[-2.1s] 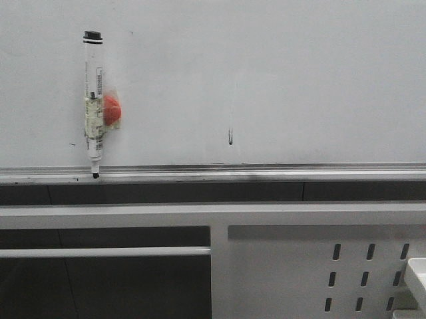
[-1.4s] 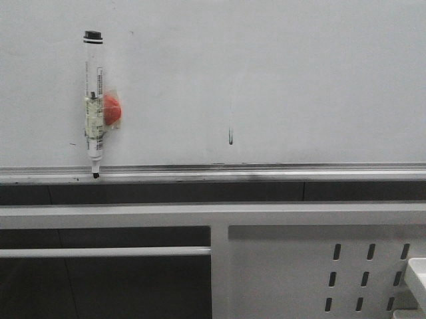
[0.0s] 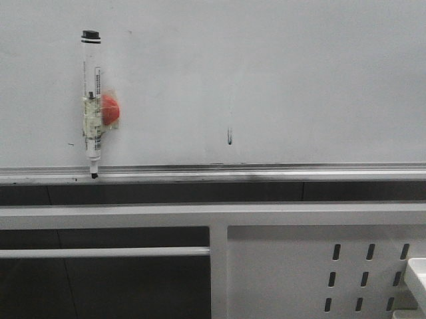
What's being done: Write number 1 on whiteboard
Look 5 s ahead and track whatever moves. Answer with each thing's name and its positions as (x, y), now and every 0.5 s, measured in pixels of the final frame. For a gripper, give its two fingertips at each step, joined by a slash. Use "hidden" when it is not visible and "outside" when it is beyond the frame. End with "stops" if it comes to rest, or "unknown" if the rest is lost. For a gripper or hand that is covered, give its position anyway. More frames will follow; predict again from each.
white marker with taped red magnet: (95, 103) (95, 103) (95, 103) (95, 103) (95, 103) (102, 106) (143, 110) (187, 108) (191, 98) (202, 89) (203, 84)
left gripper: outside outside outside (85, 159)/(48, 150) (120, 155)/(83, 148) (133, 156)/(105, 150) (150, 166)/(129, 153) (166, 169)/(148, 145) (161, 159)/(145, 130) (173, 150)/(157, 119) (173, 148)/(159, 116)
right gripper: outside outside outside outside outside outside outside (304, 92)/(313, 69) (200, 82)/(218, 68) (168, 97)/(196, 85) (180, 92)/(202, 80)

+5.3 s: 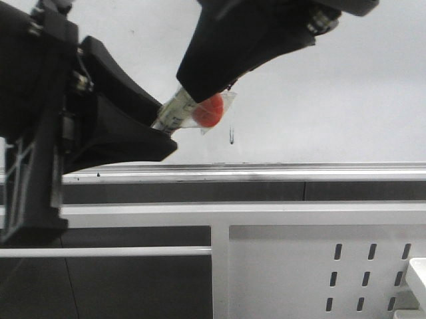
white marker with taped red magnet: (204, 81) (303, 40) (394, 15) (365, 7) (341, 11) (322, 8) (299, 1) hidden hidden (281, 0) (274, 41)
left gripper: (173, 148)/(160, 114) (93, 86)/(69, 36) (22, 39)/(0, 13) outside outside (22, 64)/(8, 52) (63, 196)/(51, 179) (79, 247)/(76, 229) (62, 133)/(41, 114) outside outside
right gripper: (188, 90)/(206, 77) (300, 33)/(315, 33) (402, 12)/(411, 9) (366, 4)/(378, 4) (340, 8)/(353, 8) (321, 5)/(333, 5) outside outside outside (281, 0)/(296, 0) (272, 41)/(286, 37)

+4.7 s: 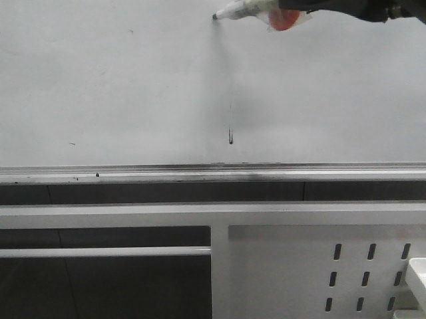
white marker with taped red magnet: (281, 0) (270, 68) (263, 100) (265, 78) (249, 49) (246, 44) (243, 28) (245, 8) (213, 0) (205, 0) (203, 2)
left gripper: outside outside outside outside outside outside outside (118, 114)/(92, 48) (192, 88)/(156, 30) (194, 76)/(160, 27) (189, 76)/(156, 31)
right gripper: (281, 0)/(296, 0) (266, 69)/(279, 61) (256, 102)/(269, 91) (254, 80)/(269, 73) (239, 48)/(257, 45) (237, 42)/(255, 40) (235, 34)/(253, 32) outside outside outside outside

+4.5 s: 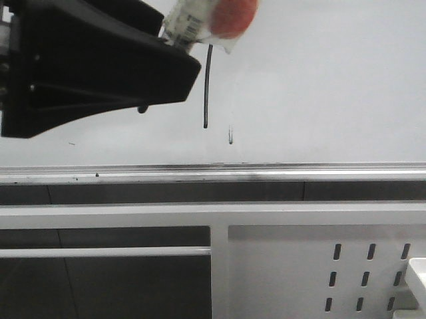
white marker with taped red magnet: (205, 0) (203, 2) (201, 4) (199, 5) (160, 44) (121, 83) (98, 101) (100, 87) (101, 78) stops
left gripper: (194, 76)/(160, 27) (189, 76)/(156, 31) (183, 76)/(153, 36) (177, 76)/(150, 41) (150, 107)/(124, 84) (123, 137)/(98, 126) (110, 149)/(85, 145) (116, 132)/(93, 129) (119, 122)/(97, 120) (122, 118)/(92, 114) (122, 113)/(83, 108)

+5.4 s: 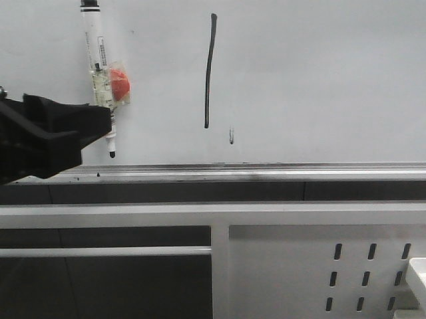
left gripper: (109, 120)/(73, 114) (31, 142)/(0, 137) outside outside outside outside outside outside outside outside outside

